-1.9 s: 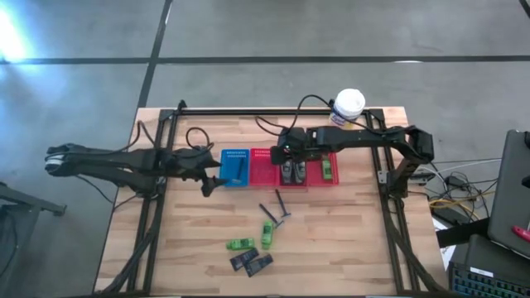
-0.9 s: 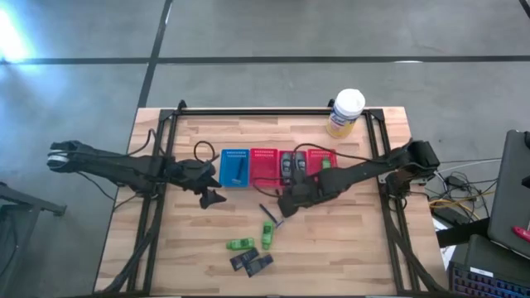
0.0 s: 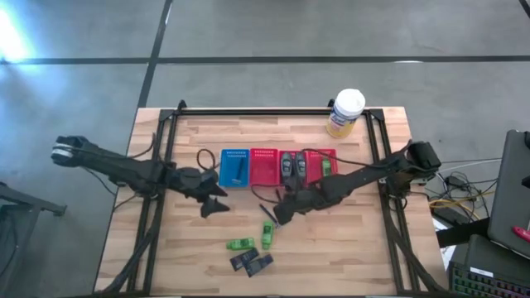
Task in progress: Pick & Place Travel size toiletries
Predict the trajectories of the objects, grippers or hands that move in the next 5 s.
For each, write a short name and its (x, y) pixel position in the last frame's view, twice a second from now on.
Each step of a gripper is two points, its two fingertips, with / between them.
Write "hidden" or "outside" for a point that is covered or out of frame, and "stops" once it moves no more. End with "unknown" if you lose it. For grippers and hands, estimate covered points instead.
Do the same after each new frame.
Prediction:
blue disposable razor: (271, 216) (271, 216) (271, 216) (271, 216) (271, 216) (272, 213) (271, 202) (253, 179) (225, 178) (229, 173) (232, 169)
robot's left gripper: (228, 195)/(230, 208) (256, 201)/(253, 216) (267, 204)/(262, 212) (266, 205)/(261, 211) (268, 206)/(263, 212) (266, 209)/(265, 210) (266, 202)/(266, 203) (243, 184)/(244, 185) (227, 172)/(228, 172) (230, 171)/(231, 171) (232, 170)/(237, 170)
robot's right gripper: (280, 211)/(290, 204) (292, 194)/(307, 189) (298, 190)/(314, 185) (299, 188)/(314, 185) (301, 188)/(314, 186) (302, 188)/(314, 186) (303, 189)/(314, 187) (304, 188)/(316, 185) (301, 191)/(313, 187) (296, 192)/(309, 188) (295, 193)/(310, 188)

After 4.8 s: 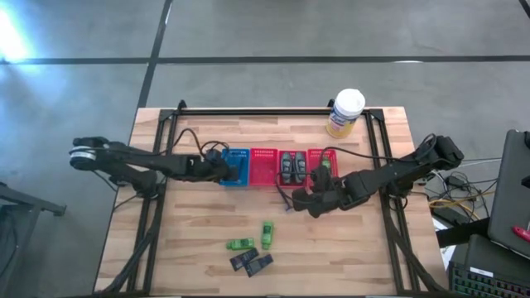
blue disposable razor: (284, 198) (284, 198) (284, 198) (282, 200) (278, 204) (275, 208) (269, 212) (263, 216) (260, 218) stops
robot's left gripper: (232, 171)/(235, 171) (238, 170)/(243, 173) (240, 186)/(243, 191) (235, 192)/(237, 198) (234, 192)/(237, 199) (233, 211)/(230, 220) (247, 208)/(242, 223) (259, 208)/(254, 222) (263, 211)/(260, 217) (262, 212)/(262, 214) (258, 210)/(258, 212)
robot's right gripper: (295, 193)/(309, 188) (295, 200)/(310, 194) (284, 207)/(296, 199) (282, 207)/(289, 202) (284, 205)/(285, 205) (279, 224)/(280, 224) (272, 224)/(273, 224) (269, 225)/(270, 225) (268, 227)/(268, 226) stops

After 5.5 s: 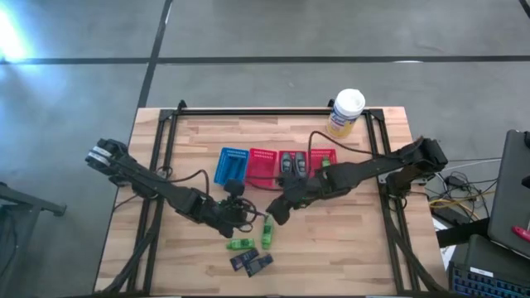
blue disposable razor: (257, 214) (229, 204) (230, 181) (232, 178) (233, 175) stops
small green bottle: (240, 244) (240, 244) (240, 244) (240, 244) (240, 244) (240, 244) (240, 244) (240, 244) (243, 244) (244, 233) (248, 220)
robot's left gripper: (251, 206)/(251, 207) (227, 188)/(228, 189) (229, 177)/(229, 177) (229, 169)/(231, 169) (230, 159)/(233, 160) (228, 217)/(228, 222) (228, 243)/(225, 257) (238, 242)/(237, 256) (242, 241)/(244, 254) (244, 238)/(244, 249) (247, 215)/(247, 225)
robot's right gripper: (267, 212)/(276, 202) (288, 179)/(301, 171) (286, 179)/(297, 173) (286, 179)/(295, 174) (286, 180)/(295, 175) (290, 198)/(301, 192) (292, 221)/(305, 214) (287, 236)/(300, 227) (290, 238)/(303, 228) (285, 239)/(297, 229) (269, 229)/(278, 223)

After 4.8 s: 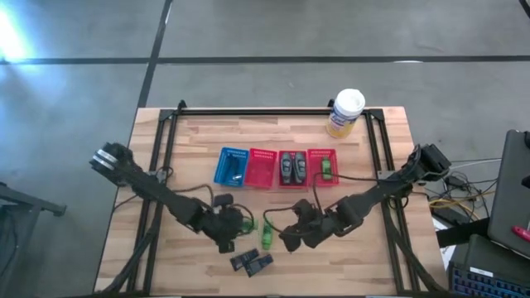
small green bottle: (244, 226) (251, 216) (256, 212) (281, 200) (307, 188) (322, 176) (319, 173) stops
robot's left gripper: (243, 222)/(244, 232) (249, 208)/(250, 218) (255, 205)/(255, 215) (255, 202)/(255, 212) (242, 193)/(244, 213) (239, 190)/(242, 210) (239, 190)/(241, 210) (238, 198)/(239, 217) (254, 216)/(262, 229) (263, 232)/(275, 242) (262, 233)/(271, 242)
robot's right gripper: (280, 236)/(291, 228) (258, 217)/(266, 212) (257, 211)/(265, 207) (259, 208)/(262, 206) (289, 191)/(293, 189) (325, 173)/(329, 173) (318, 173)/(326, 172) (308, 182)/(323, 177) (322, 204)/(339, 200) (339, 216)/(358, 210) (338, 224)/(354, 215)

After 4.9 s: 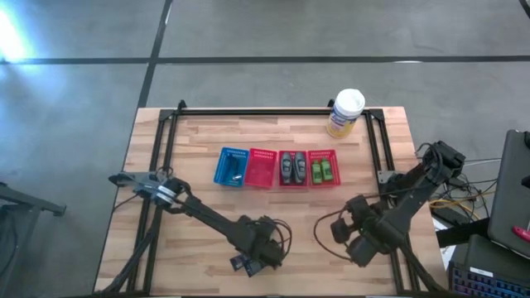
small green bottle: hidden (270, 228) (283, 220) (299, 211) (306, 203) (308, 196) (310, 189) (317, 180) (323, 171) stops
robot's left gripper: (261, 233)/(272, 243) (261, 229)/(265, 236) (276, 220)/(279, 230) (295, 205)/(296, 215) (298, 202)/(300, 212) (298, 199)/(300, 210) (279, 189)/(282, 202) (261, 206)/(265, 218) (242, 203)/(248, 211) (236, 226)/(238, 237) (240, 253)/(241, 266)
robot's right gripper: (341, 221)/(358, 212) (332, 224)/(345, 216) (317, 219)/(322, 214) (308, 214)/(314, 209) (307, 211)/(312, 206) (308, 205)/(310, 204) (319, 187)/(321, 185) (332, 172)/(336, 171) (324, 175)/(331, 172) (319, 181)/(333, 174) (320, 197)/(335, 188)

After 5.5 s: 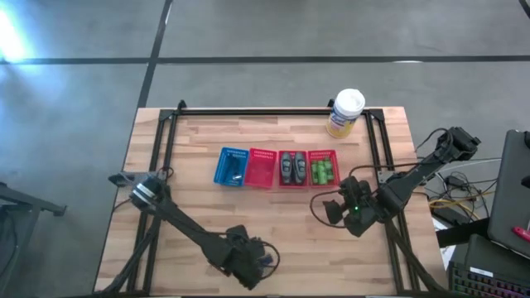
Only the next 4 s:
dark navy tube: hidden hidden (248, 205) (253, 194) (260, 175) stops
robot's left gripper: (252, 248)/(257, 265) (253, 244)/(256, 255) (258, 226)/(260, 233) (268, 147)/(273, 151) (259, 151)/(269, 155) (254, 167)/(267, 177) (251, 225)/(265, 231) (257, 243)/(272, 251) (257, 244)/(263, 248)

